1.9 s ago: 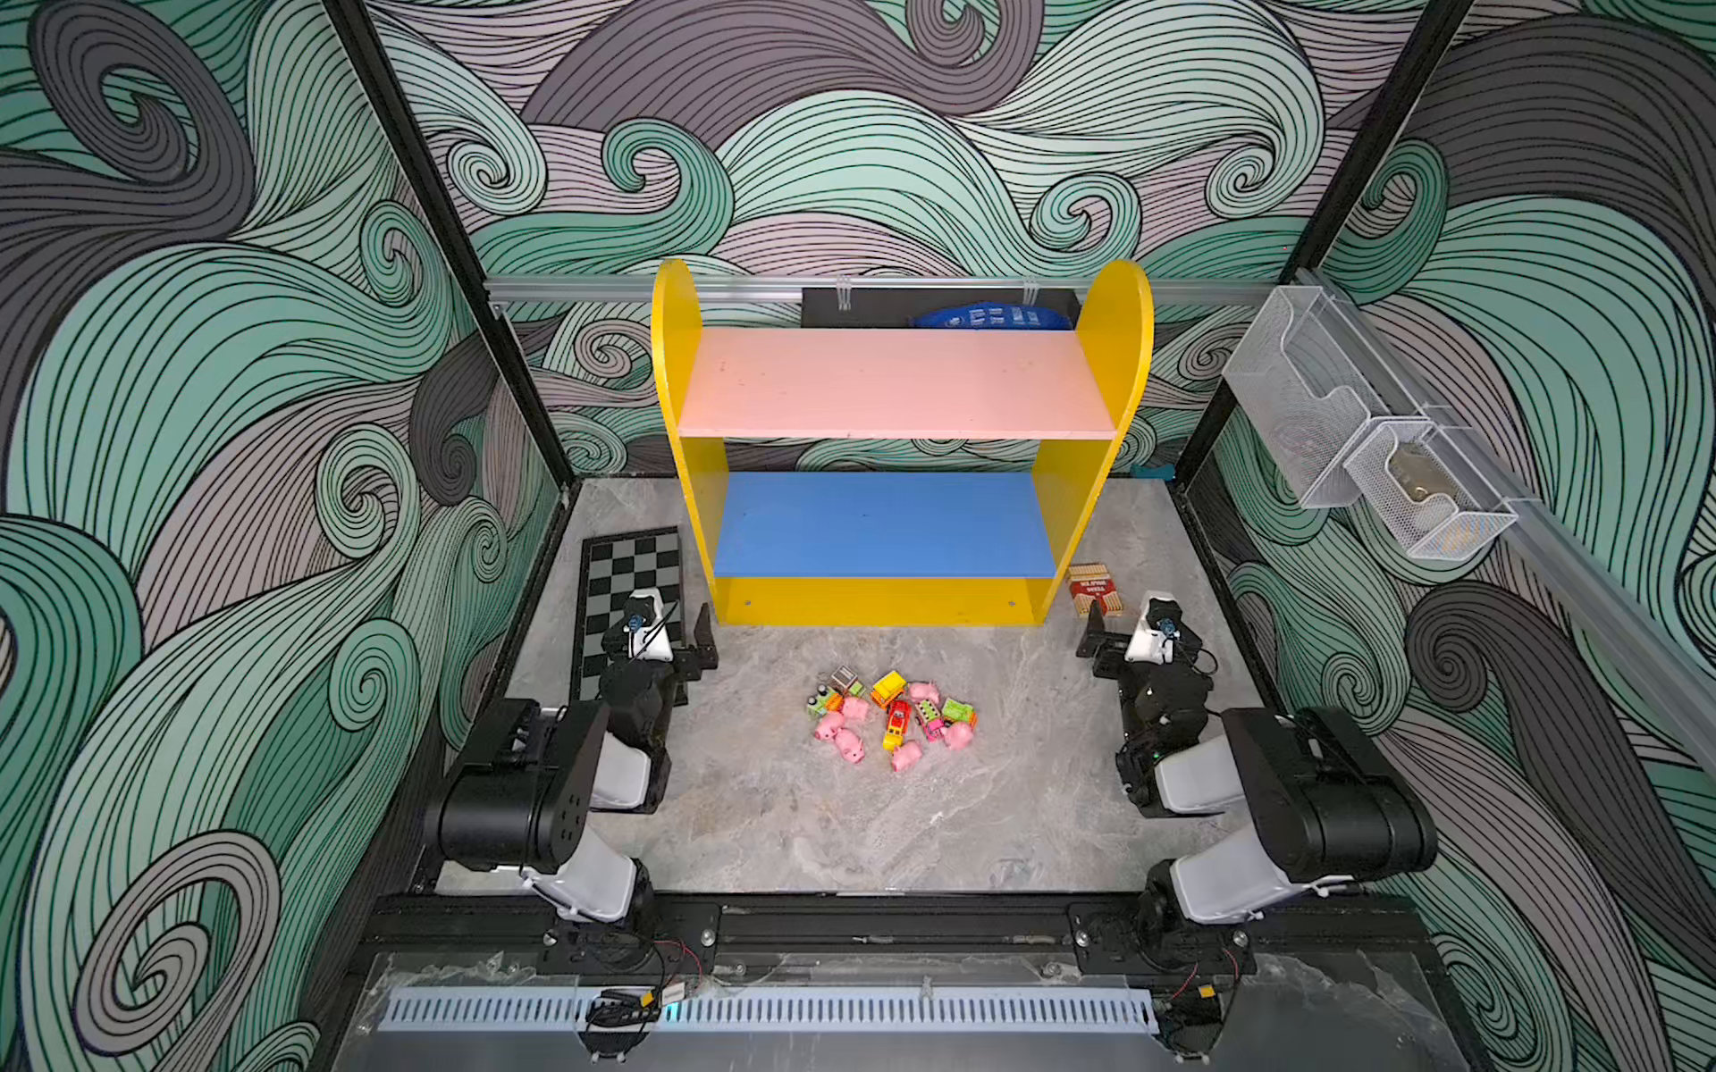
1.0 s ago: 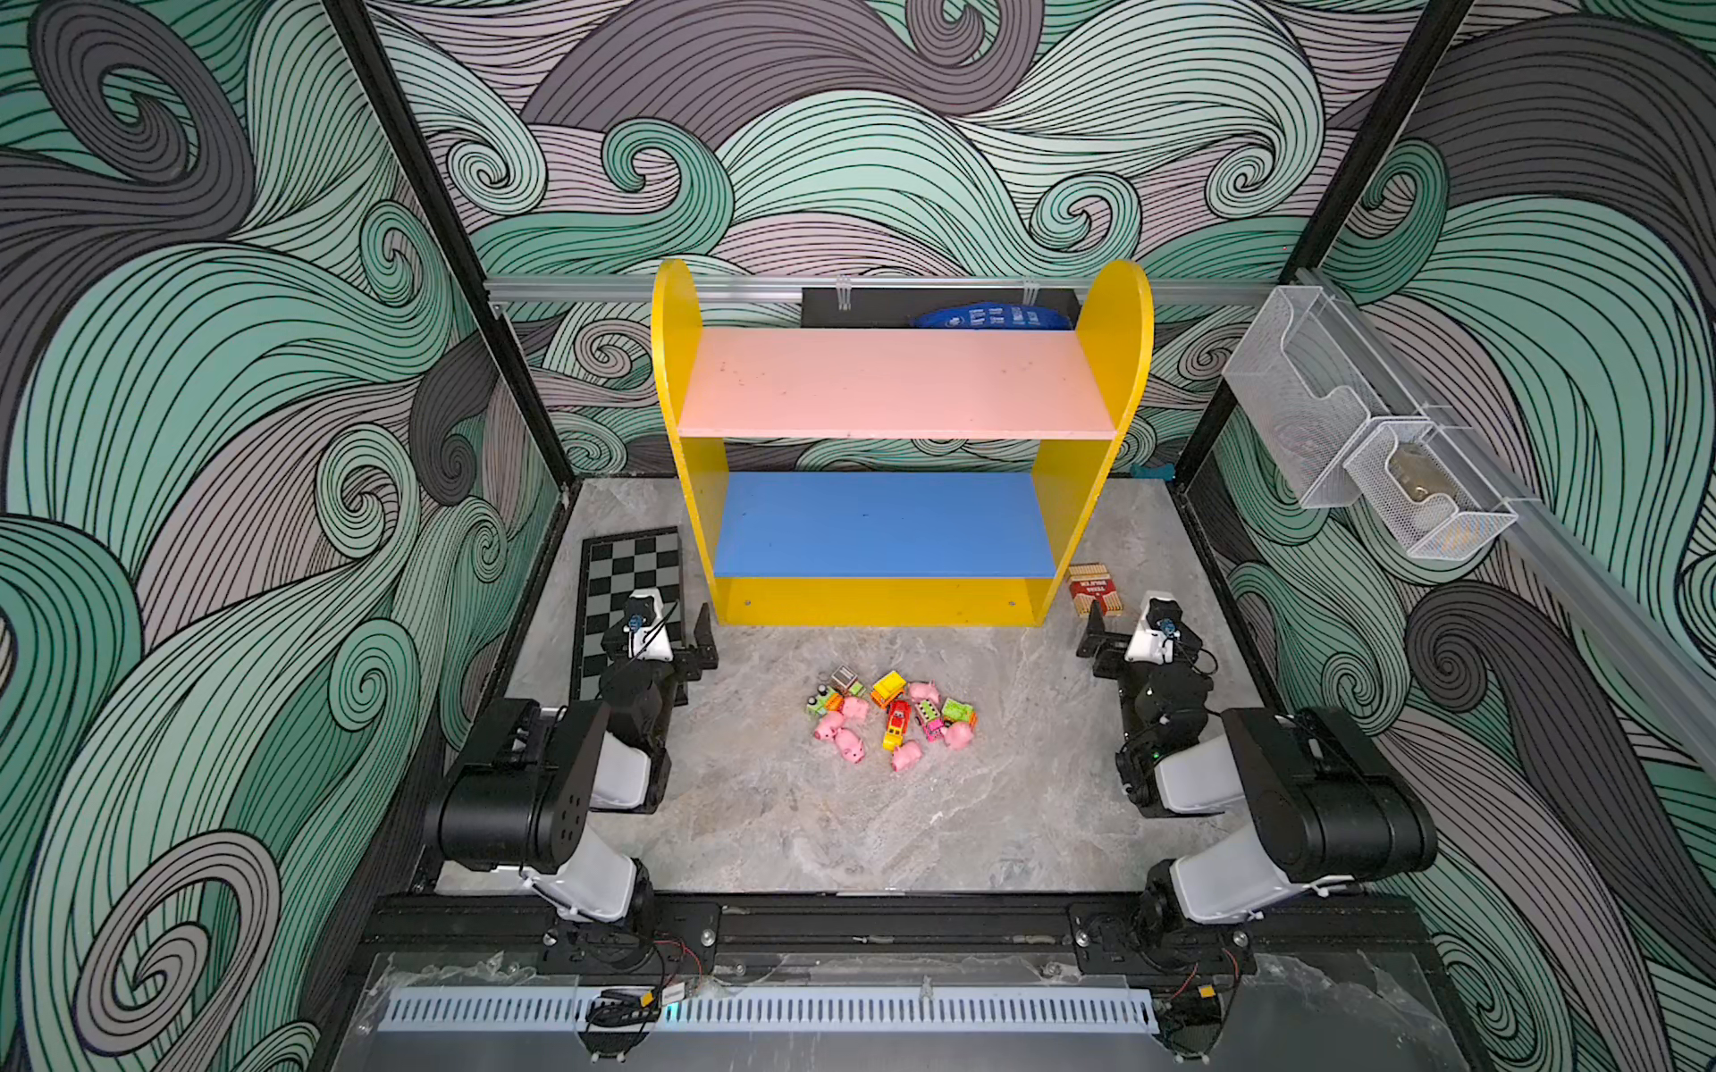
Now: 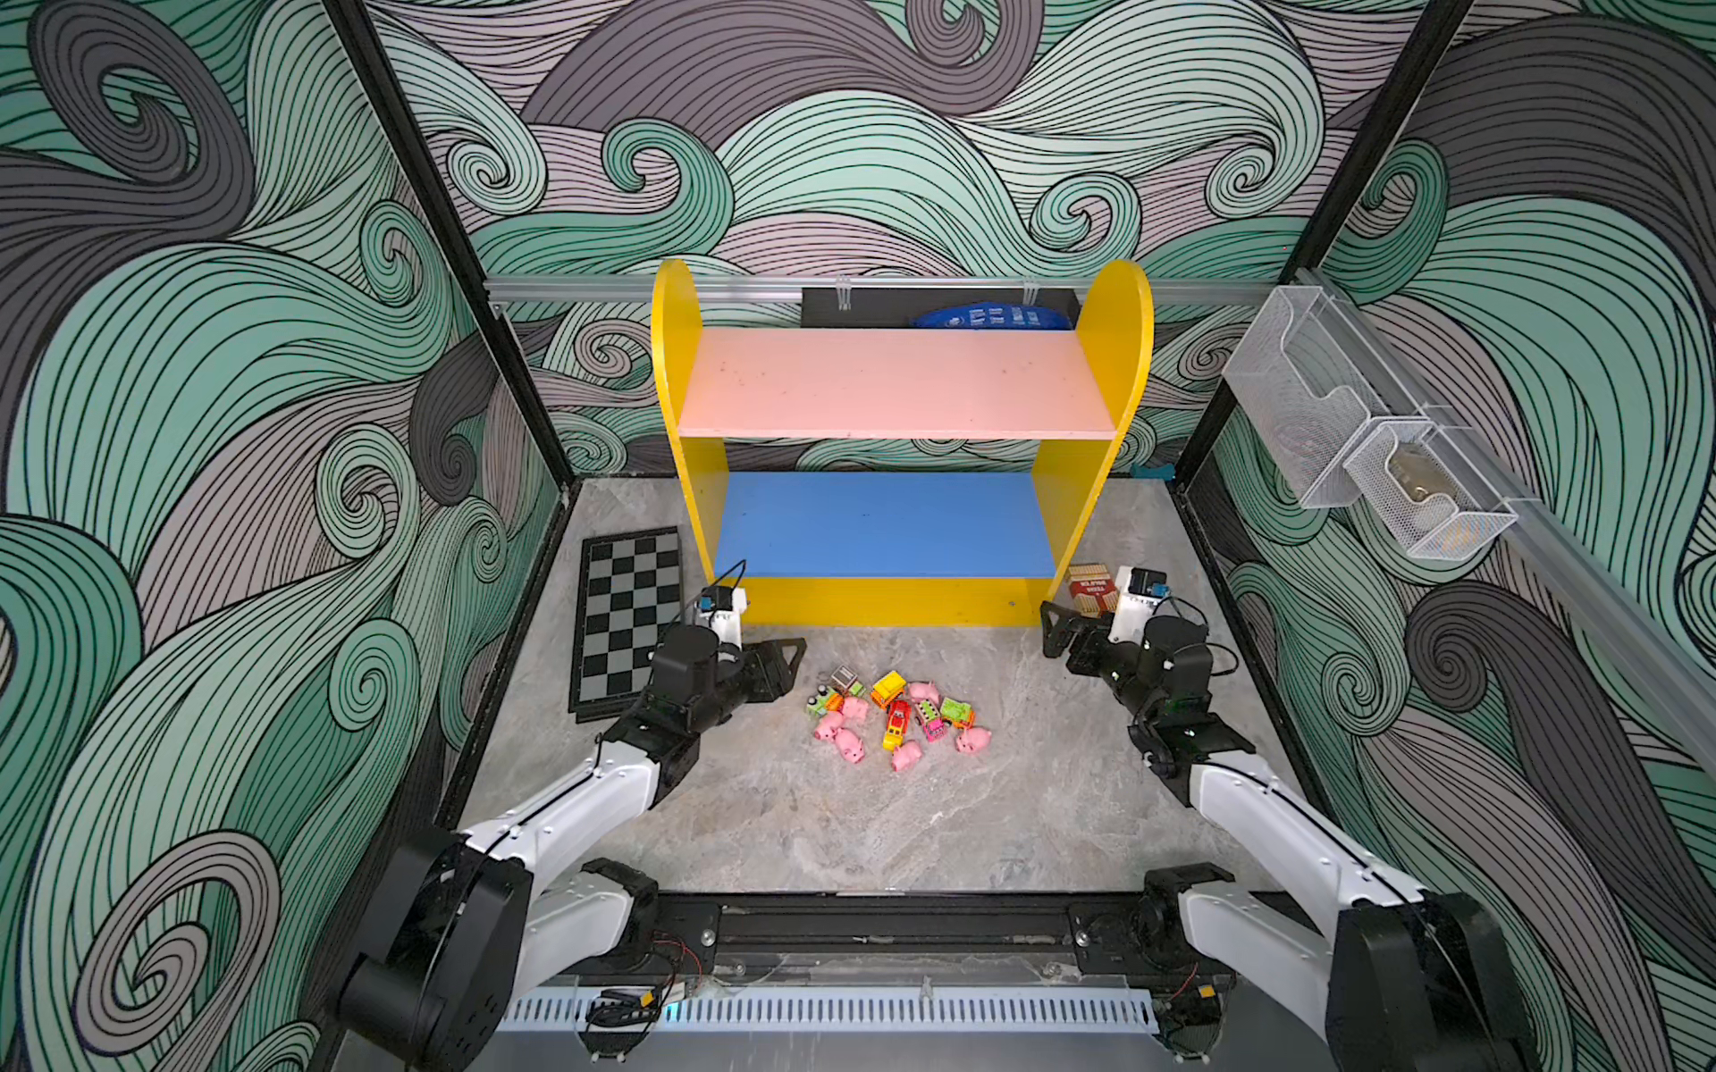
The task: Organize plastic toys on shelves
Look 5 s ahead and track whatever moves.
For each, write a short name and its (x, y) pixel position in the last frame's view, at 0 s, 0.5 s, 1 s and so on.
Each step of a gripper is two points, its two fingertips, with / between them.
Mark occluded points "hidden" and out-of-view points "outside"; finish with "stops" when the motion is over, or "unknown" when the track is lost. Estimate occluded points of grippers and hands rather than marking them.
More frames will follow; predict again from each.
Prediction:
pink toy pig: (850, 745) (850, 745) (850, 745) (850, 745) (855, 737) (869, 687) (865, 560) (823, 437) (787, 386) (759, 386) (759, 386)
left gripper: (783, 651)/(807, 641) (847, 753)/(869, 726) (842, 761)/(861, 734) (845, 761)/(858, 737) (850, 754)/(861, 729) (861, 703)/(871, 680) (854, 575)/(863, 556) (811, 452)/(820, 434) (779, 399)/(784, 381) (751, 400)/(758, 379) (753, 402)/(764, 375)
right gripper: (1043, 600)/(1051, 651) (992, 646)/(1011, 697) (984, 649)/(1008, 699) stops

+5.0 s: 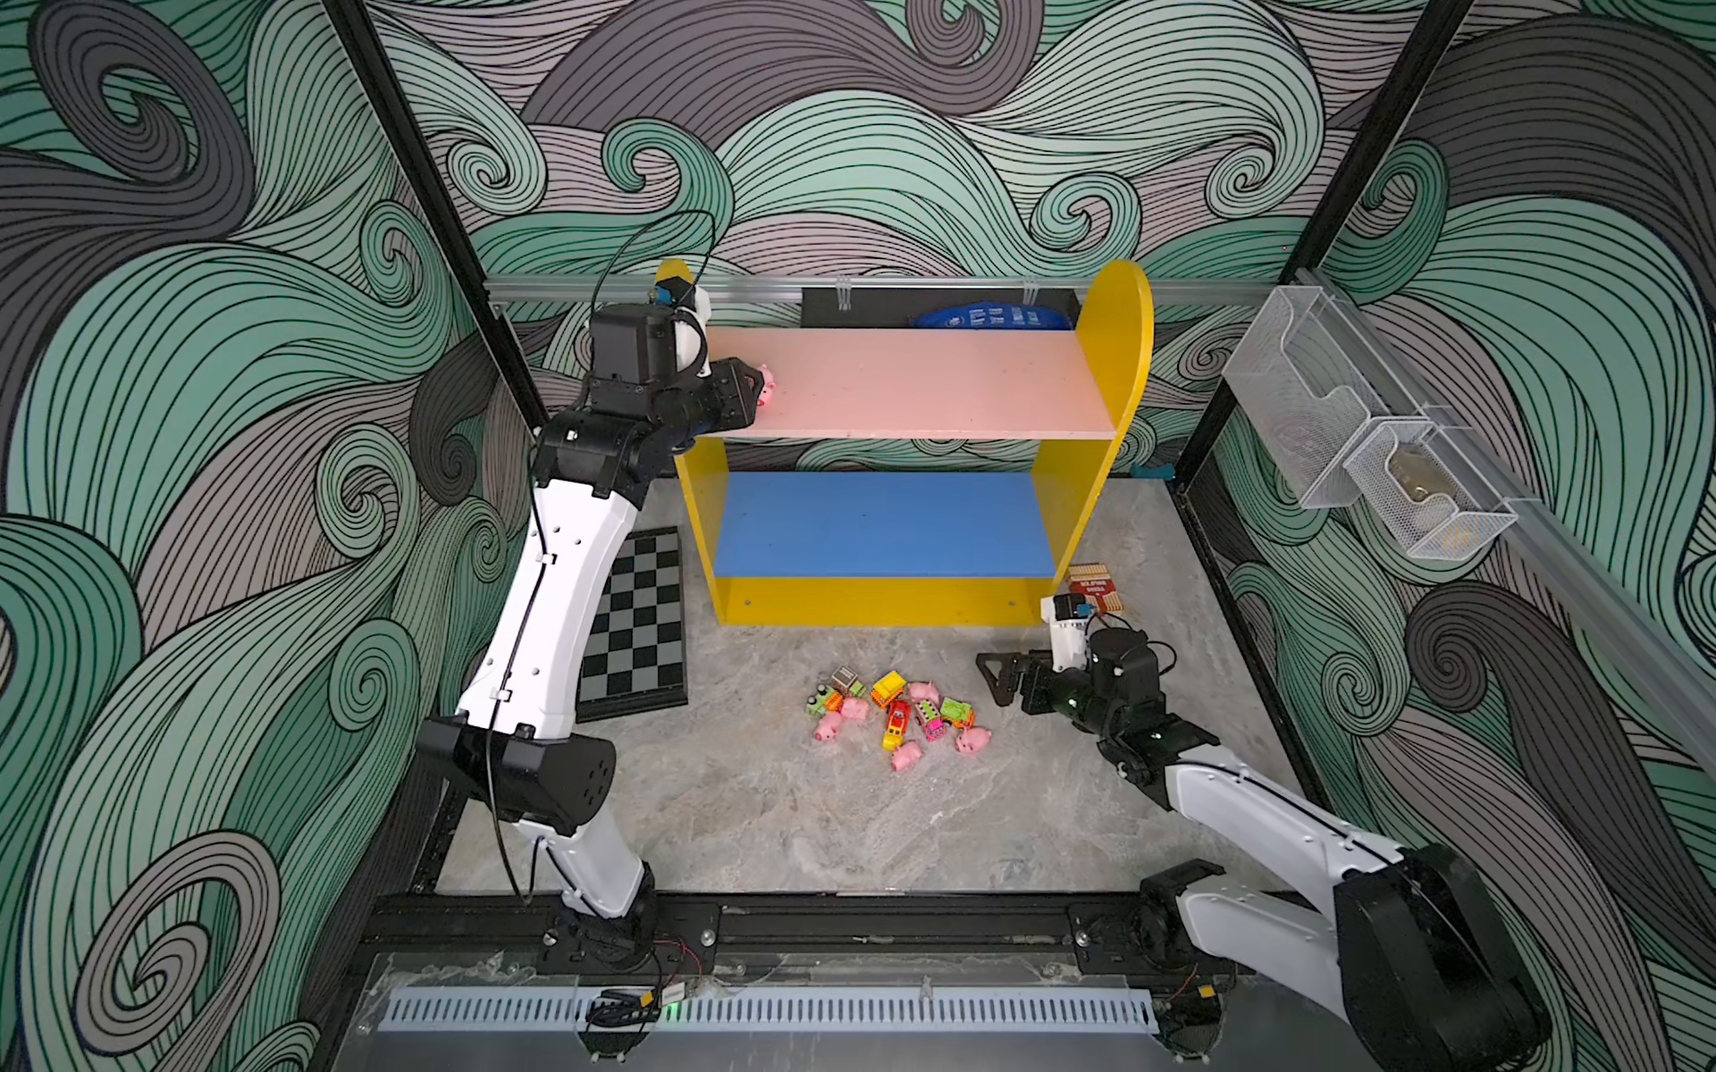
left gripper: (753, 402)/(764, 375) (751, 399)/(772, 362) (745, 504)/(772, 474) (833, 618)/(856, 594) (921, 732)/(941, 713) (953, 741)/(970, 725) (959, 744)/(973, 728) (962, 751)/(975, 740) (943, 742)/(959, 727) (894, 724)/(910, 704) (860, 713)/(876, 689)
right gripper: (973, 657)/(1003, 705) (973, 651)/(1003, 702) (968, 673)/(1000, 721) (975, 703)/(1005, 746) (983, 733)/(1010, 771) (986, 741)/(1011, 779) (987, 740)/(1007, 776) (980, 727)/(999, 762) (979, 717)/(1002, 756) (973, 728)/(995, 762) (967, 738)/(988, 768)

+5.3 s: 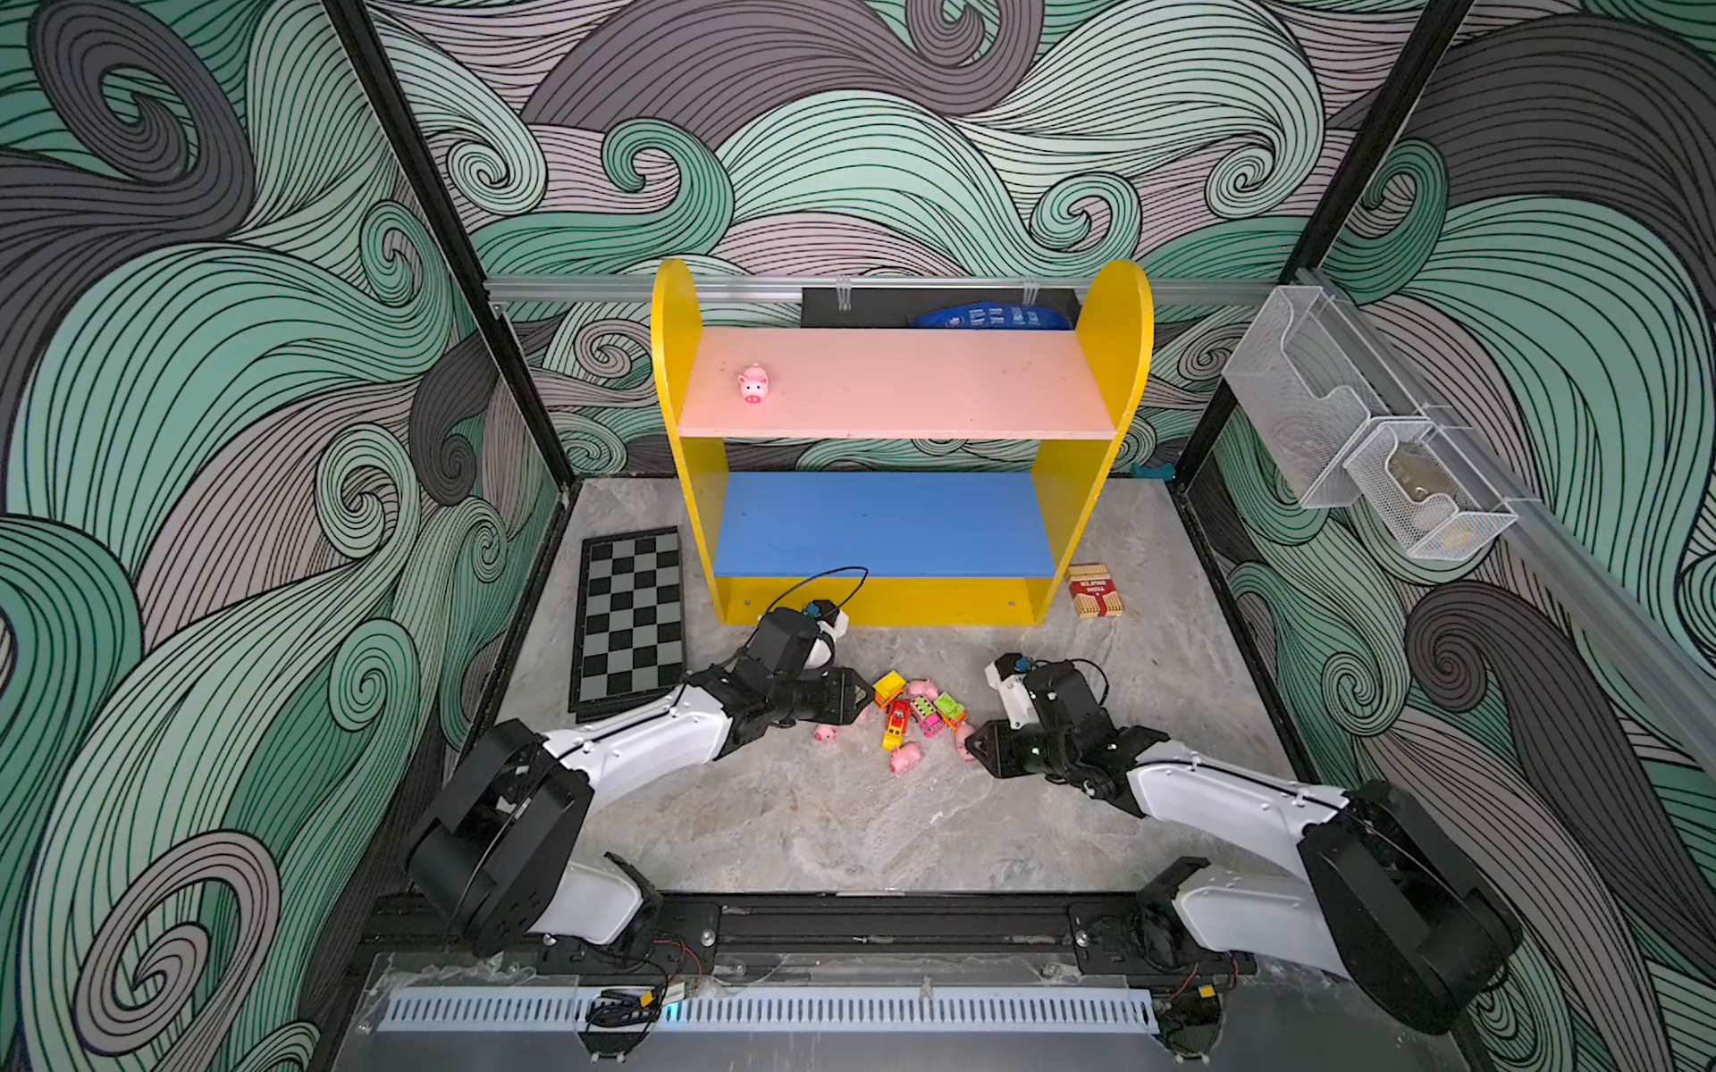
pink toy pig: (968, 740) (958, 725) (933, 663) (920, 553) (933, 434) (1012, 389) (1040, 388) stops
left gripper: (858, 713)/(874, 689) (841, 703)/(857, 678) (816, 691)/(830, 662) (812, 691)/(826, 662) (812, 691)/(826, 662) (812, 691)/(826, 662) (813, 691)/(827, 663) (816, 692)/(829, 666) (818, 694)/(831, 667) (819, 697)/(833, 669) (823, 717)/(839, 689)
right gripper: (965, 740)/(987, 769) (961, 725)/(980, 751) (936, 663)/(955, 687) (925, 553)/(944, 577) (936, 437)/(955, 458) (1011, 396)/(1026, 420) (1038, 393)/(1050, 418) (1044, 395)/(1055, 420) (1040, 390)/(1051, 419) (1022, 417)/(1041, 456) (986, 526)/(1018, 570)

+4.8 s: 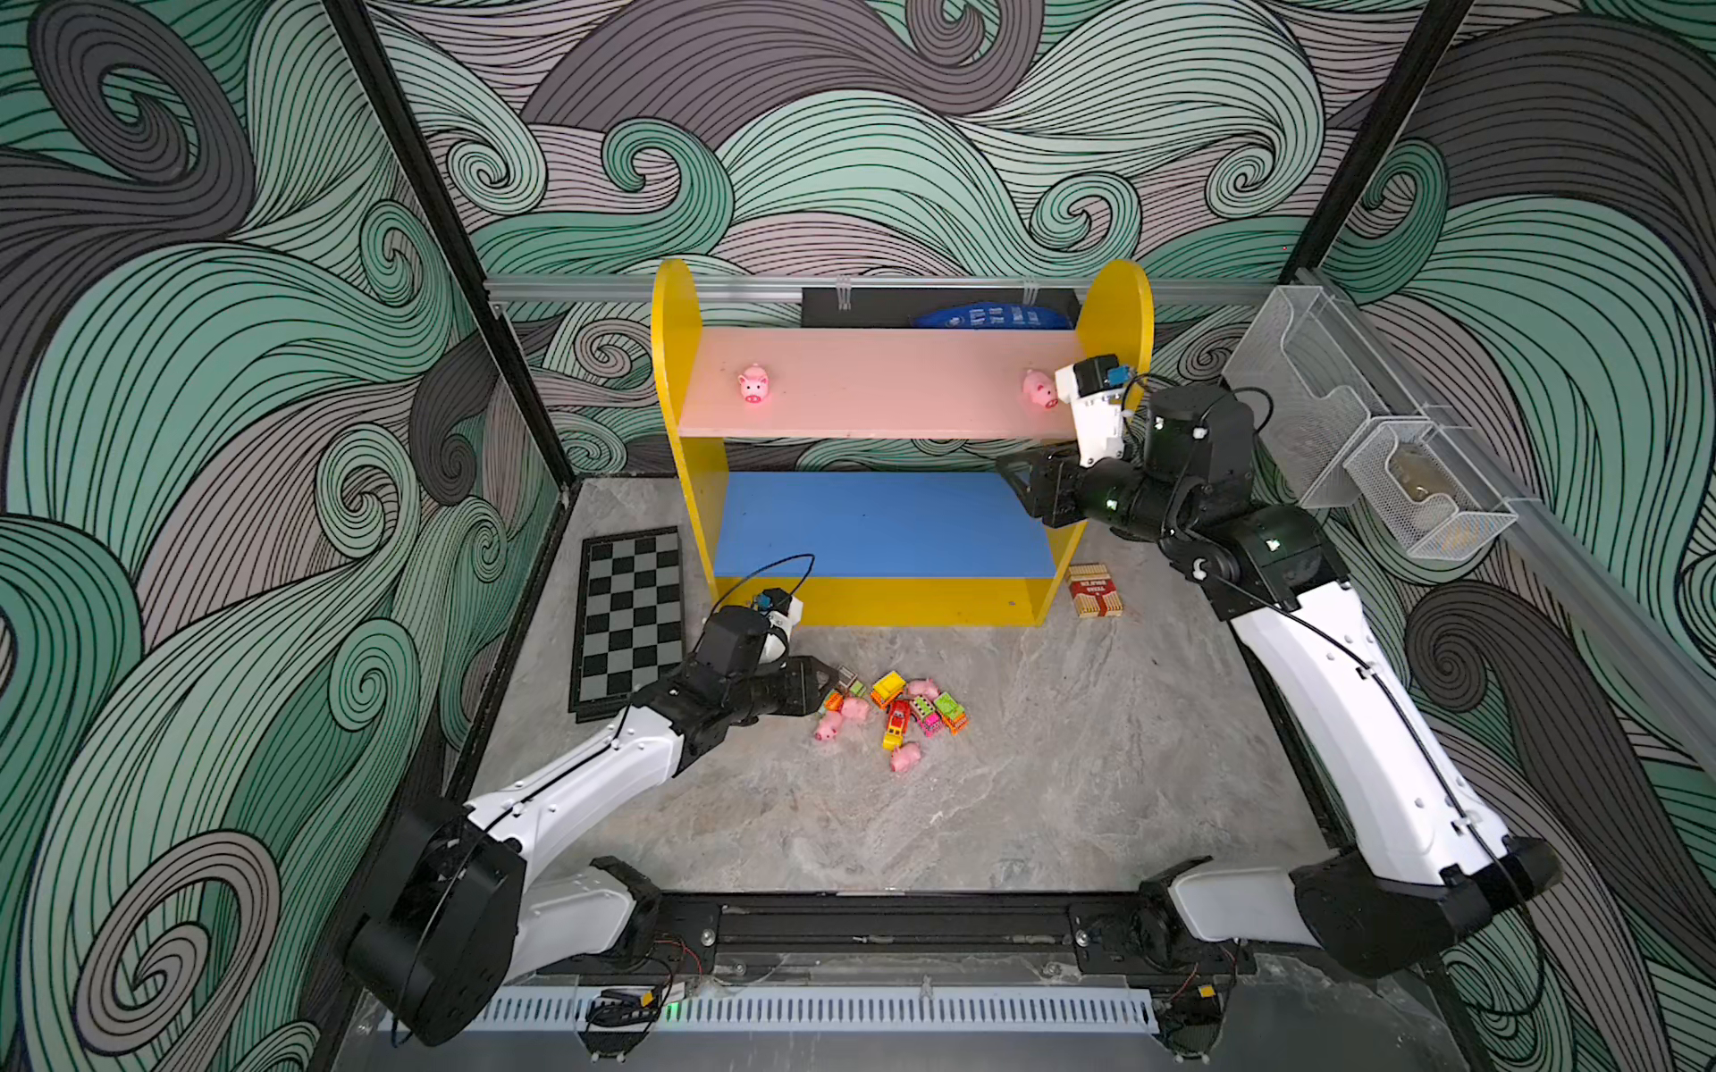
pink toy pig: (828, 726) (828, 726) (828, 726) (831, 729) (845, 769) (842, 776) (844, 777) (847, 777) (833, 775) stops
left gripper: (820, 702)/(837, 673) (826, 740)/(842, 713) (828, 740)/(842, 718) (828, 742)/(839, 718) (834, 777)/(847, 758) (823, 770)/(838, 747) (833, 771)/(854, 745) (839, 783)/(856, 754) (826, 787)/(839, 759) (824, 793)/(839, 764) (818, 802)/(836, 768)
right gripper: (998, 464)/(1027, 509) (968, 619)/(1005, 662) (957, 659)/(995, 702) (952, 659)/(992, 702) (947, 675)/(984, 716) (942, 680)/(980, 720) (939, 689)/(976, 727) (936, 696)/(974, 733) (934, 699)/(972, 736) (926, 713)/(963, 746) (920, 721)/(960, 754)

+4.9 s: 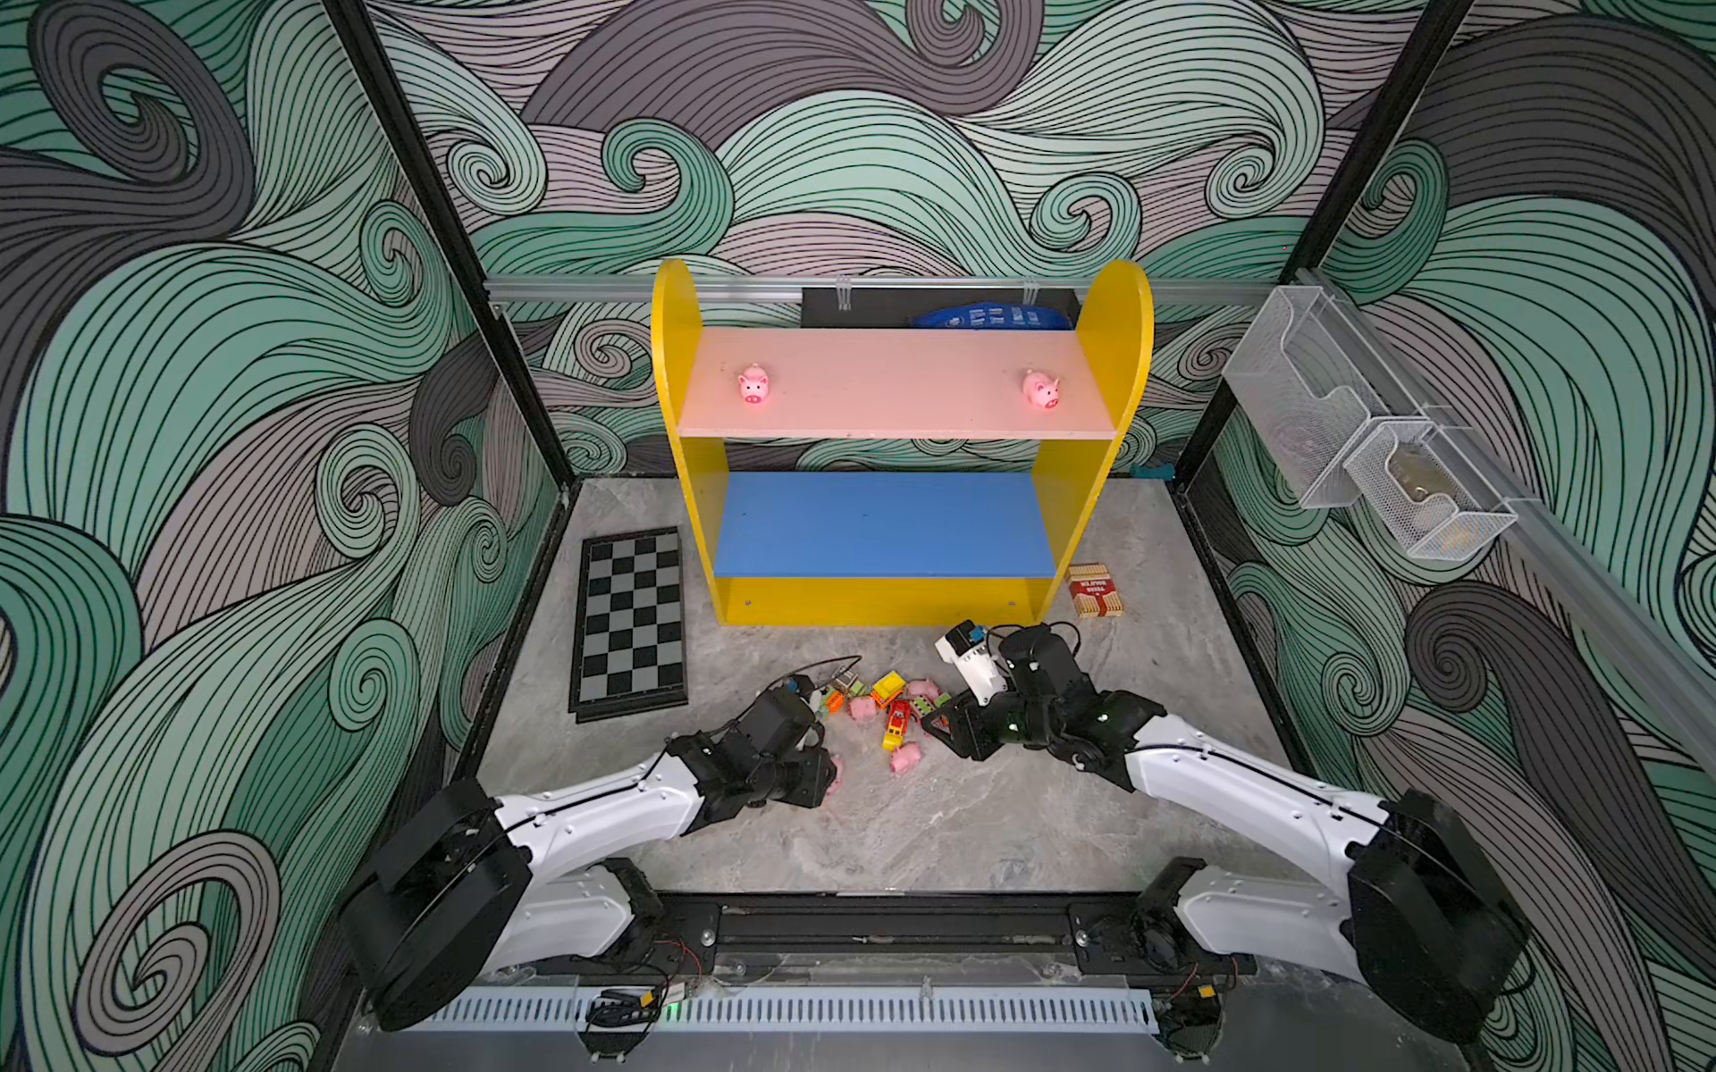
pink toy pig: (826, 775) (831, 775) (835, 768) (850, 723) (876, 612) (861, 481) (829, 386) (804, 384) stops
left gripper: (818, 801)/(837, 769) (818, 803)/(833, 766) (819, 798)/(833, 759) (833, 749)/(849, 716) (858, 633)/(873, 604) (846, 503)/(859, 476) (822, 410)/(827, 380) (802, 408)/(799, 378) stops
right gripper: (920, 721)/(960, 753) (920, 721)/(960, 755) (924, 718)/(963, 755) (938, 710)/(970, 750) (948, 703)/(975, 744) stops

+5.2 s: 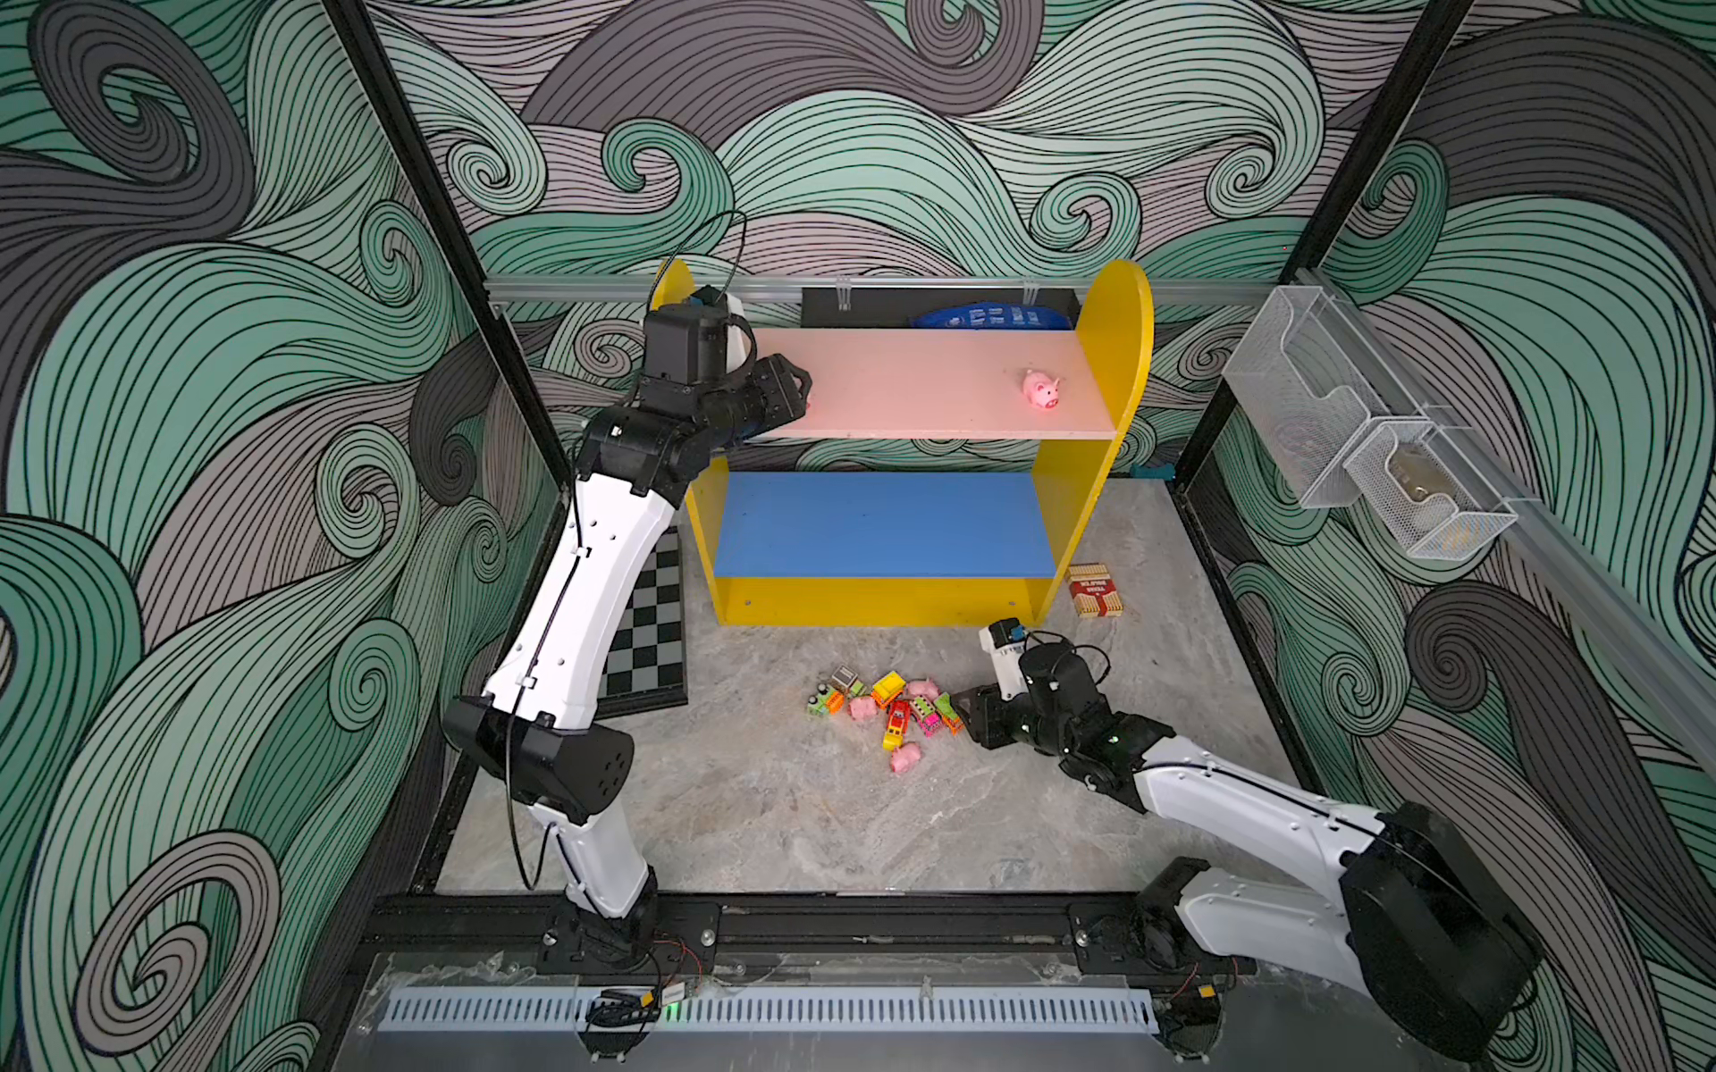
left gripper: (802, 410)/(810, 375) (799, 410)/(807, 373) (764, 493)/(778, 456) (804, 624)/(822, 596) (845, 756)/(866, 737) (856, 767)/(872, 750) (861, 771)/(875, 754) (861, 769)/(877, 750) (859, 767)/(875, 748) (867, 769)/(883, 753) (879, 761)/(898, 745)
right gripper: (952, 699)/(979, 742) (952, 699)/(979, 742) (938, 710)/(973, 753) (932, 734)/(967, 773) (925, 758)/(960, 793) (915, 753)/(948, 788) (911, 749)/(944, 785) (909, 748)/(944, 785) (896, 759)/(936, 791) (897, 761)/(934, 794) (917, 761)/(949, 799)

